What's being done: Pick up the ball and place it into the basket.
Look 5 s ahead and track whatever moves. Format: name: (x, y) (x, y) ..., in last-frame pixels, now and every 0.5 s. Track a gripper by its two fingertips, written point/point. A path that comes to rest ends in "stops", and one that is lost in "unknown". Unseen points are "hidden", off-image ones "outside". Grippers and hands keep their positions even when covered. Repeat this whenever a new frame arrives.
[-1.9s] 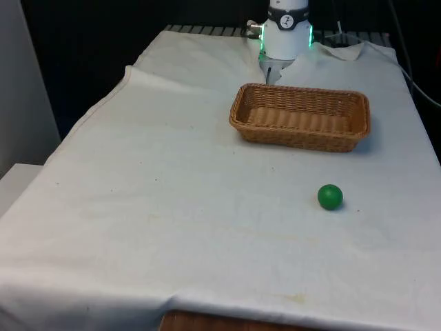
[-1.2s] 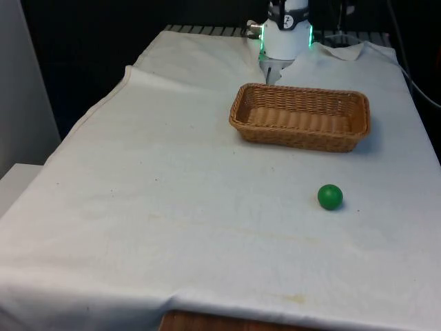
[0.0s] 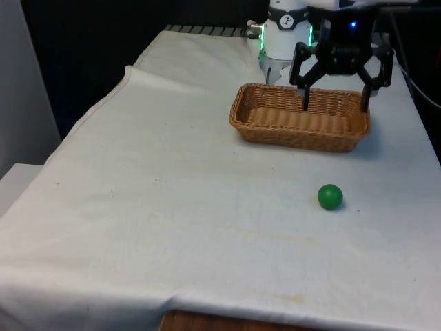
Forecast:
green ball: (330, 197) (330, 197) (330, 197) (330, 197) (330, 197) (330, 197) (330, 197) (330, 197) (331, 195) (335, 184) (340, 161)
black two-finger gripper: (305, 109)/(364, 111) (303, 137)/(362, 139) (305, 164)/(363, 163) (307, 188)/(362, 184) (307, 199)/(360, 195) (306, 205)/(358, 201) (305, 205)/(356, 201) (307, 206)/(355, 201) (315, 207)/(350, 203) (323, 198)/(348, 196) (329, 177)/(351, 175)

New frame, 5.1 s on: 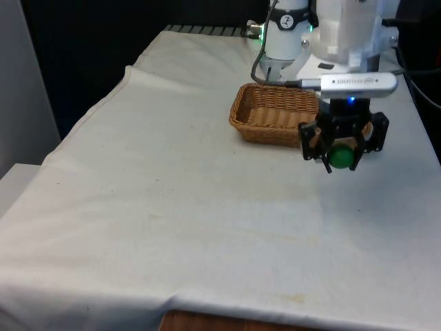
green ball: (340, 156) (341, 123) (340, 105) (340, 93) (341, 83) (343, 80) (342, 80) (337, 87) (333, 98) (332, 110) (336, 124)
black two-finger gripper: (329, 172)/(352, 170) (330, 140)/(354, 137) (329, 122)/(353, 119) (328, 109)/(351, 107) (330, 99)/(353, 97) (332, 96)/(353, 94) (331, 94)/(352, 93) (327, 100)/(347, 99) (323, 110)/(342, 109) (322, 121)/(341, 121) (312, 125)/(349, 127)

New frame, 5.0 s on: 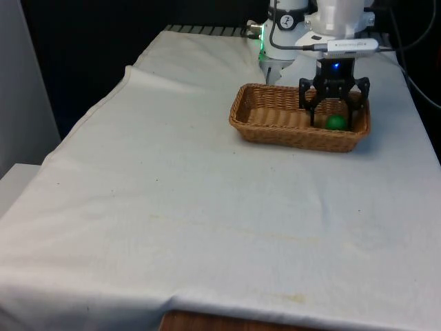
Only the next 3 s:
black two-finger gripper: (312, 125)/(349, 127) (309, 120)/(355, 120) (304, 103)/(350, 102) (296, 93)/(345, 92) (296, 75)/(347, 71) (286, 54)/(339, 50) (262, 49)/(315, 48)

